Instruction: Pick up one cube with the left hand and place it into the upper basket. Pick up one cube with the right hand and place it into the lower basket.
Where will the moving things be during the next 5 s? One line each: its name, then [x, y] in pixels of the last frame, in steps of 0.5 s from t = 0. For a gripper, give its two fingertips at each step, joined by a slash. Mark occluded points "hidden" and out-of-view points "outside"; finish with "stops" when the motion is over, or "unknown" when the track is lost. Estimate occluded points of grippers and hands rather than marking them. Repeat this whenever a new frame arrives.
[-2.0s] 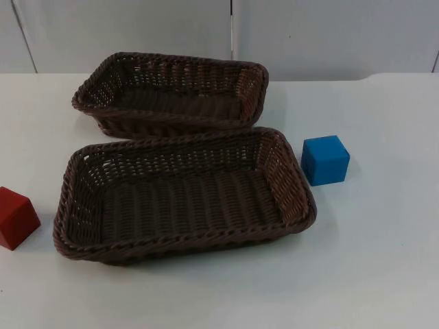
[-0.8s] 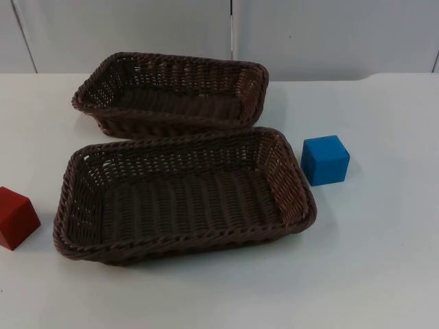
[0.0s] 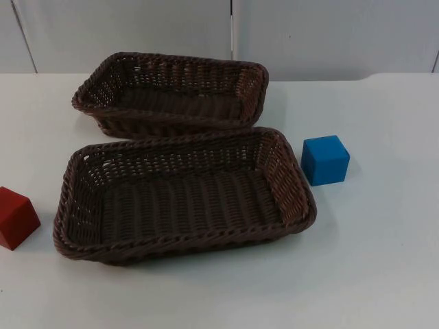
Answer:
left gripper: outside outside outside outside outside outside [11, 131]/[0, 134] [23, 132]/[0, 135] [18, 115]/[0, 119] [8, 90]/[0, 91] [15, 126]/[0, 120]

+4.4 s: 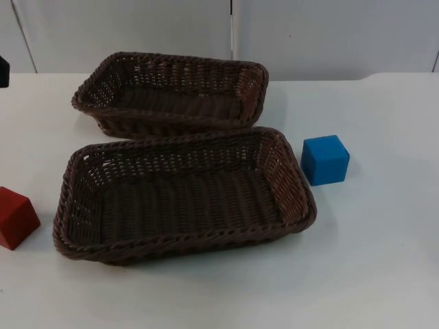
red cube: [13, 217] [13, 217] [13, 217] [13, 217] [13, 217] [13, 217] [13, 217] [0, 211] hidden hidden hidden
left gripper: [7, 82]/[0, 86] [14, 119]/[0, 114] [21, 155]/[0, 143] [25, 191]/[0, 173] [27, 217]/[0, 194] [28, 228]/[0, 201] [28, 239]/[0, 207] [14, 225]/[0, 200] outside outside outside

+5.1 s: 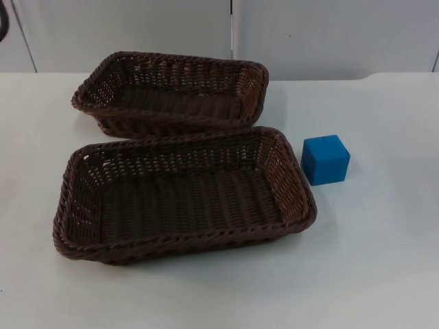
red cube: hidden hidden hidden [114, 70] [157, 66] [178, 82] [181, 97] [185, 97] stops
left gripper: outside outside outside [130, 76]/[93, 68] [171, 72]/[136, 62] [190, 87]/[156, 77] [196, 93]/[149, 85] [202, 69]/[144, 64] [198, 47]/[137, 43] outside outside

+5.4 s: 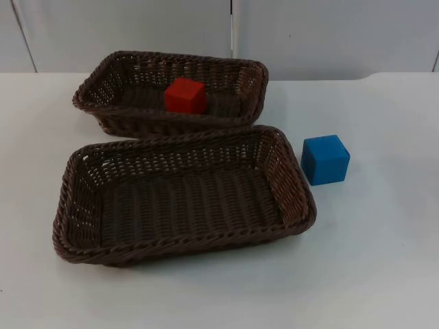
right gripper: outside outside outside outside outside outside outside [332, 125]/[402, 108] [322, 152]/[387, 132] [310, 154]/[372, 138] [308, 171]/[363, 158]

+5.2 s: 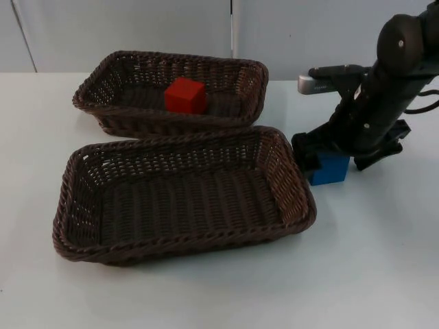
blue cube: [325, 160] [330, 139] [354, 47] [353, 43] [310, 61] [244, 85] [225, 84] [213, 131] [218, 187] [219, 200] [219, 200]
right gripper: [307, 178]/[359, 167] [313, 157]/[355, 146] [335, 66]/[379, 55] [333, 63]/[379, 52] [291, 83]/[337, 66] [225, 112]/[272, 86] [211, 111]/[254, 84] [201, 157]/[239, 131] [205, 211]/[240, 184] [195, 227]/[254, 188] [191, 170]/[249, 133]

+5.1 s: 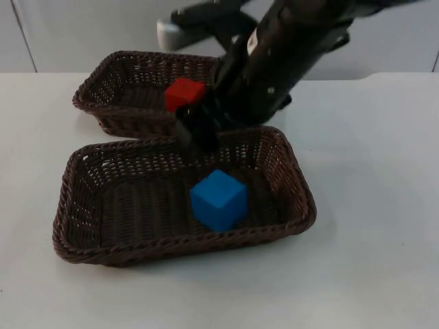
right gripper: [190, 159]/[248, 121] [190, 101]/[254, 69] [215, 71]/[290, 38] [288, 68]/[388, 39] outside outside outside outside outside outside outside

